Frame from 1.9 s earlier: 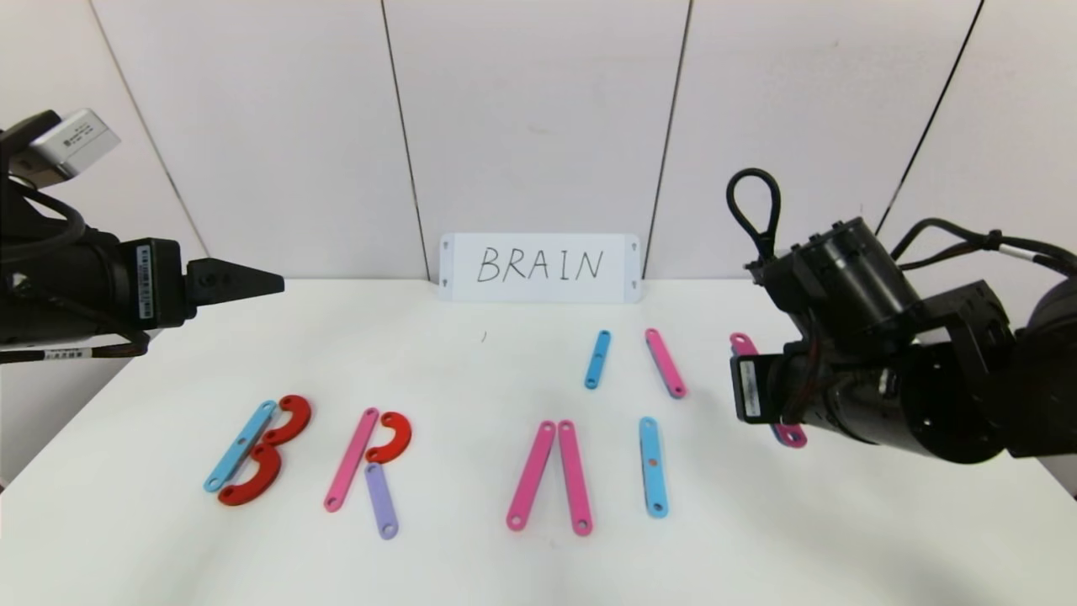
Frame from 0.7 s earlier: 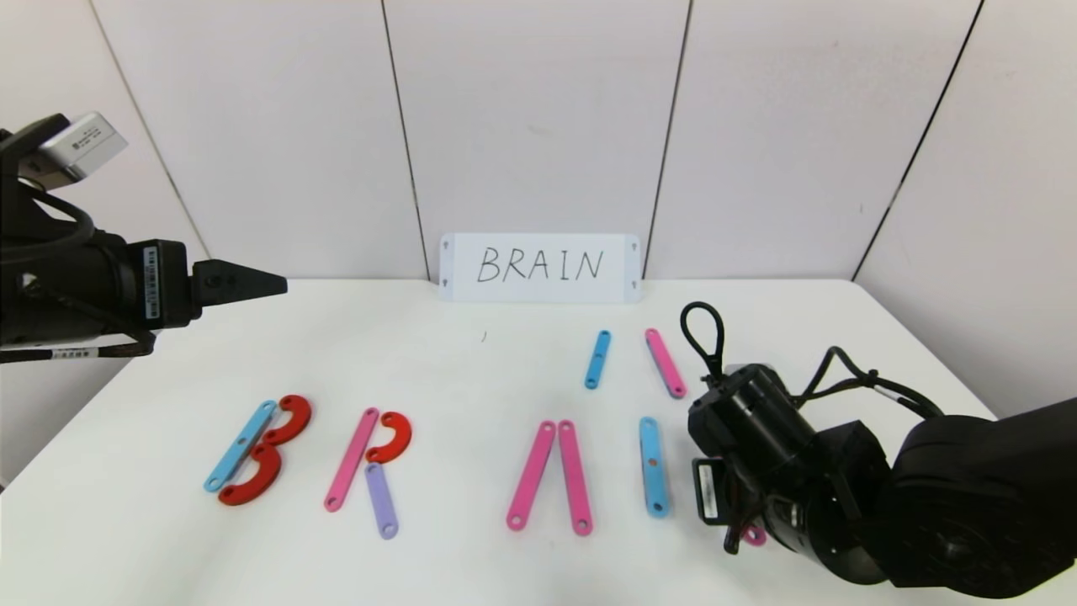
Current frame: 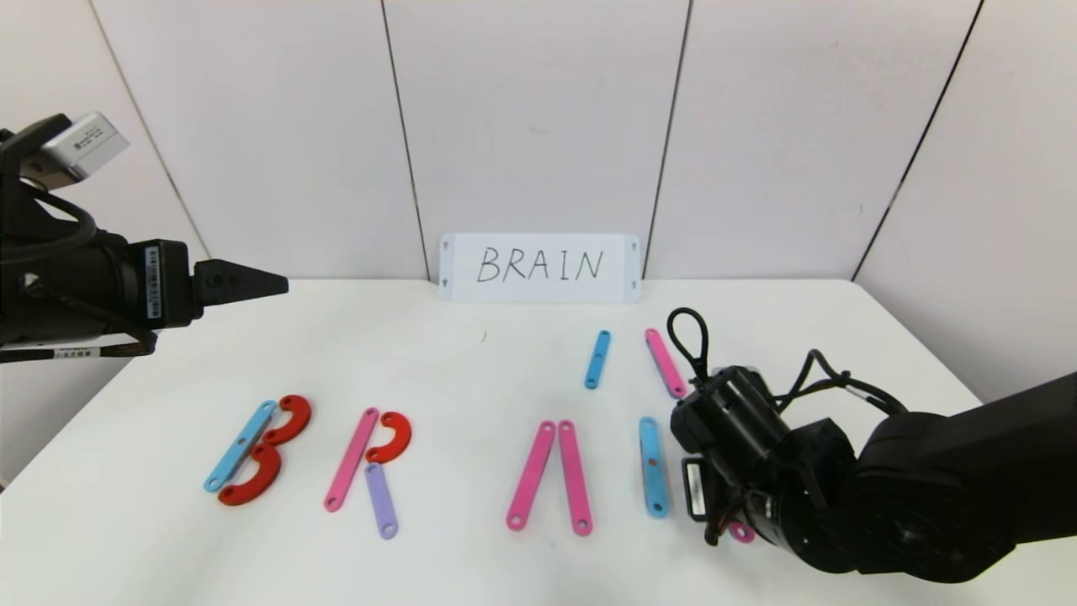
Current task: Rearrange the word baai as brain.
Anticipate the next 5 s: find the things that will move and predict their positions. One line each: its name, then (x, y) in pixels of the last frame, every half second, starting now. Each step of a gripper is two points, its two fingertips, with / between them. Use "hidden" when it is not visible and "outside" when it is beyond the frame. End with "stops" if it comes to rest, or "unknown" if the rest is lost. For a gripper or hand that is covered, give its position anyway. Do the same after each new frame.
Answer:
robot's right gripper: (717, 471)/(731, 471) (715, 463)/(734, 463) (687, 455)/(761, 455) (660, 350)/(744, 348) (609, 313)/(683, 311) (578, 333)/(647, 329) (563, 344)/(629, 341) (572, 345)/(637, 344) (572, 350)/(637, 350) (578, 351)/(635, 351) (601, 351)/(614, 351)

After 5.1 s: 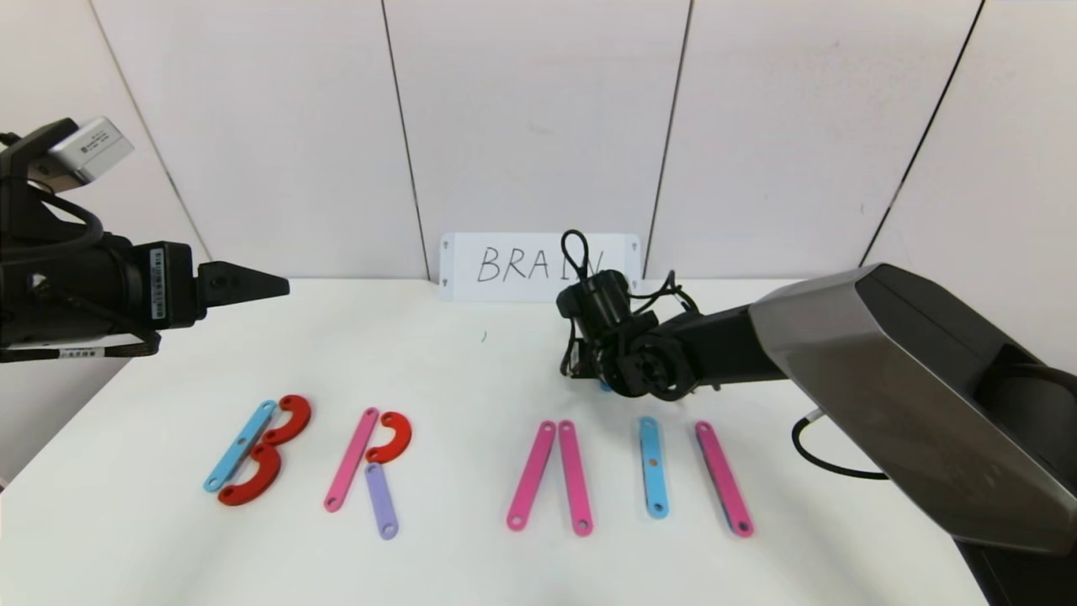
blue flat stick: (604, 360) (617, 348) (669, 304) (744, 352) (778, 411) (812, 470) (810, 485) (792, 478) (776, 473) (770, 471) (766, 471)
robot's right gripper: (604, 350)/(612, 350) (615, 340)/(624, 340) (664, 284)/(674, 284) (739, 345)/(751, 343) (762, 421)/(774, 418) (812, 478)/(822, 471) (810, 474)/(818, 467) (789, 473)/(797, 467) (768, 457)/(776, 451) stops

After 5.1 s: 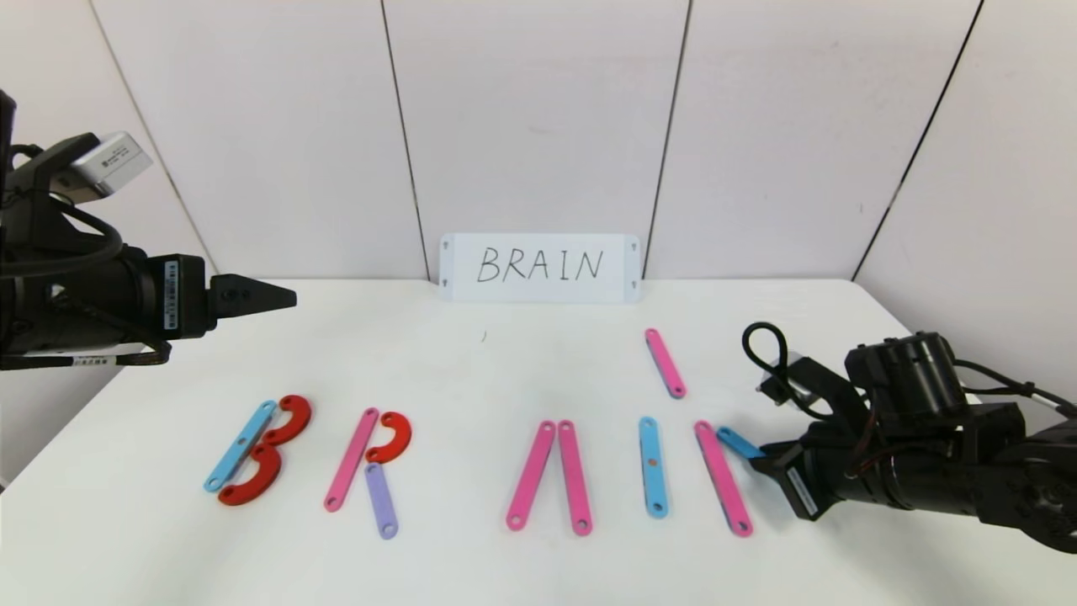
pink flat stick: (666, 362) (666, 362) (666, 362) (666, 362) (666, 362) (666, 362) (666, 362) (666, 362) (671, 361) (697, 359) (759, 360)
robot's right gripper: (761, 458)/(768, 453) (752, 458)/(768, 446) (738, 447)/(793, 411) (715, 374)/(776, 342) (671, 333)/(737, 322) (658, 332)/(722, 326) (641, 350)/(703, 342) (641, 355)/(696, 349) (665, 352)/(678, 351) (688, 341)/(697, 340) (750, 349)/(761, 348)

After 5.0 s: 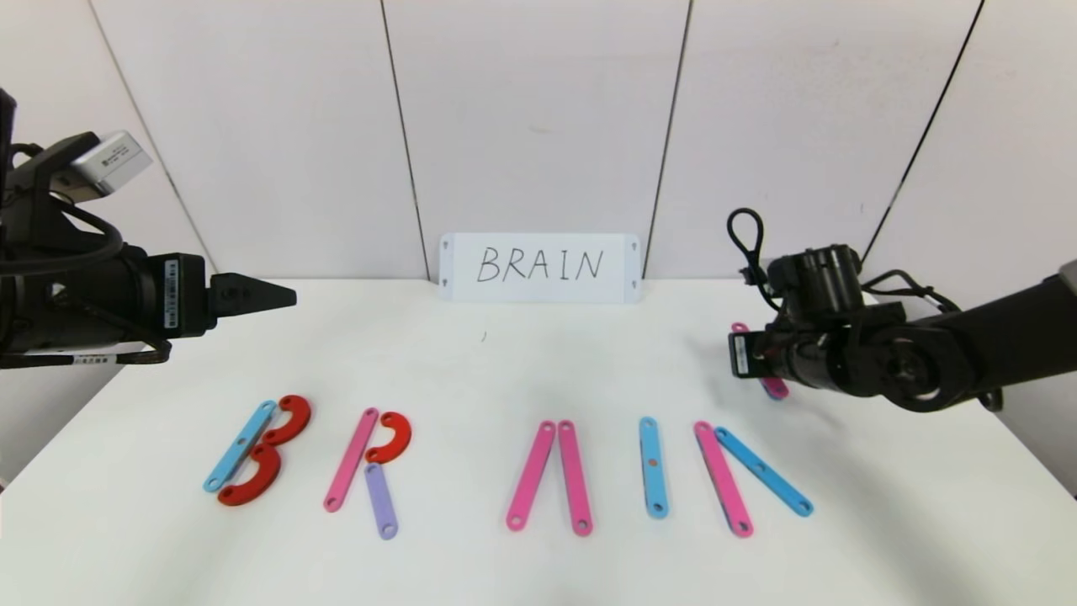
pink flat stick: (759, 360) (809, 409) (814, 432) (808, 446) (804, 453) (803, 460) stops
robot's left gripper: (193, 308)/(284, 298) (192, 307)/(283, 297) (192, 308)/(283, 298) (192, 308)/(283, 298) (192, 308)/(283, 299) (192, 308)/(283, 299) (192, 308)/(283, 299) (191, 309)/(283, 300) (185, 300)/(277, 290) outside/(103, 247) outside
robot's right gripper: (750, 349)/(761, 348) (804, 399)/(816, 399) (798, 416)/(810, 416) (794, 429)/(806, 429) (789, 437)/(801, 437) (788, 441)/(800, 440) (770, 442)/(818, 441) (773, 396)/(857, 396) (829, 294)/(933, 293) outside outside

